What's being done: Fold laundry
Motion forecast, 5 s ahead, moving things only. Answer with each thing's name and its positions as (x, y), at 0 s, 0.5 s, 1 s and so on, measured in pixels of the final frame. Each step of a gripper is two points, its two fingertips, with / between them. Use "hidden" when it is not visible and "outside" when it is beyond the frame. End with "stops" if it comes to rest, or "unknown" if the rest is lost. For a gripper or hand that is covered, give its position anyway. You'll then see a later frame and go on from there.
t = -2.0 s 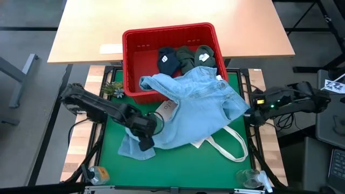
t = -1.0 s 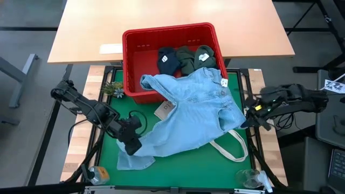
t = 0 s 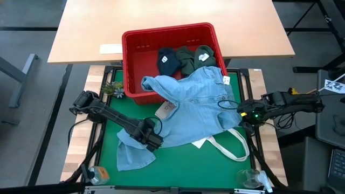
robot's left gripper: (142, 136)/(143, 137) (139, 132)/(143, 136) (138, 131)/(141, 136) (140, 117)/(144, 121) (143, 99)/(147, 102) (142, 88)/(146, 91) (146, 82)/(150, 85) (146, 103)/(149, 107) (157, 116)/(159, 121) (162, 126)/(164, 131) (164, 130)/(166, 135)
robot's right gripper: (239, 126)/(239, 125) (238, 127)/(239, 125) (238, 130)/(239, 126) (242, 120)/(242, 116) (232, 103)/(234, 98) (225, 103)/(227, 98) (225, 100)/(228, 95) (221, 115)/(222, 110) (221, 110)/(223, 105) (222, 112)/(223, 107) (226, 108)/(227, 103)

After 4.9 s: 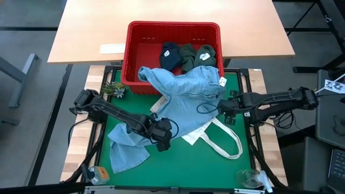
robot's left gripper: (164, 130)/(166, 135) (166, 130)/(168, 135) (166, 130)/(168, 135) (166, 130)/(168, 135) (166, 130)/(168, 135) (166, 129)/(169, 134) (167, 117)/(170, 122) (167, 116)/(170, 121) (167, 116)/(170, 121) (167, 114)/(170, 119) (167, 110)/(170, 114)
robot's right gripper: (226, 110)/(227, 105) (225, 105)/(228, 101) (222, 104)/(225, 101) (221, 106)/(224, 102) (219, 107)/(221, 104) (224, 102)/(224, 102) (230, 89)/(230, 89) (226, 88)/(228, 86) (220, 90)/(225, 85) (217, 95)/(220, 90) (217, 95)/(217, 95)

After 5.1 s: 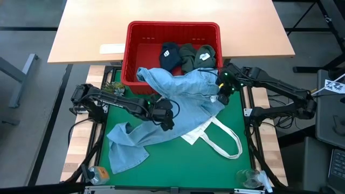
light blue jeans: (177, 112) (179, 112) (181, 113) (183, 113) stops
navy rolled garment: (171, 57) (170, 58) (170, 59) (169, 60) (169, 62) stops
robot's left gripper: (166, 107)/(169, 112) (159, 94)/(162, 98) (159, 93)/(162, 98) (160, 99)/(162, 103) (161, 107)/(163, 112) (166, 116)/(167, 121) (166, 123)/(167, 129) stops
robot's right gripper: (217, 95)/(217, 94) (217, 87)/(217, 87) (225, 98)/(225, 98) (234, 112)/(234, 112) (241, 114)/(241, 114) (240, 108)/(241, 107) (239, 108)/(242, 103) (238, 111)/(241, 105) (228, 127)/(229, 121) (224, 131)/(225, 125) (224, 130)/(225, 124)

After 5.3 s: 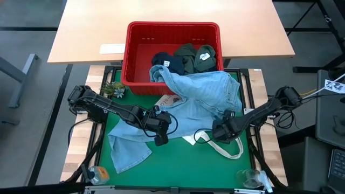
light blue jeans: (184, 114) (184, 114) (186, 119) (188, 122) stops
robot's left gripper: (167, 124)/(168, 129) (166, 125)/(168, 130) (165, 129)/(166, 135) (164, 136)/(164, 142) (150, 147)/(151, 152) (134, 151)/(137, 156) (125, 146)/(128, 150) (117, 141)/(120, 145) (118, 140)/(121, 144) (114, 137)/(117, 140) (112, 145)/(116, 147)
robot's right gripper: (223, 128)/(224, 123) (225, 128)/(225, 127) (232, 145)/(232, 144) (239, 155)/(238, 155) (241, 155)/(241, 154) (241, 157)/(240, 151) (242, 159)/(240, 153) (230, 155)/(227, 148) (220, 148)/(218, 142) (217, 143)/(215, 137) (217, 143)/(215, 137)

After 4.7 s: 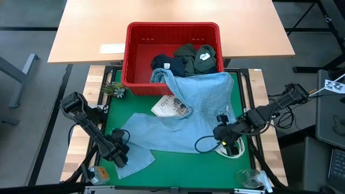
light blue jeans: (186, 122) (186, 122) (187, 123) (186, 122) (185, 122) (186, 121) (188, 119) (191, 118) (193, 116) stops
robot's left gripper: (111, 141)/(115, 143) (114, 149)/(118, 151) (116, 152)/(121, 154) (116, 153)/(118, 154) (109, 144)/(109, 144) (123, 137)/(123, 137) (131, 127)/(131, 127) (139, 114)/(139, 114) (168, 120)/(168, 120) (175, 124)/(176, 126) (177, 122)/(179, 127)

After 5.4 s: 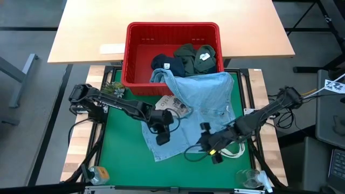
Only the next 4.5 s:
robot's left gripper: (167, 132)/(168, 136) (161, 144)/(162, 148) (161, 143)/(162, 148) (161, 143)/(162, 147) (161, 143)/(162, 147) (161, 143)/(162, 147) (156, 146)/(157, 151) (149, 152)/(150, 157) (154, 156)/(155, 161) (152, 162)/(154, 166)
robot's right gripper: (198, 152)/(196, 145) (186, 157)/(184, 151) (183, 154)/(181, 149) (183, 150)/(181, 145) (184, 152)/(181, 146) (183, 150)/(181, 145) (180, 150)/(179, 148) stops

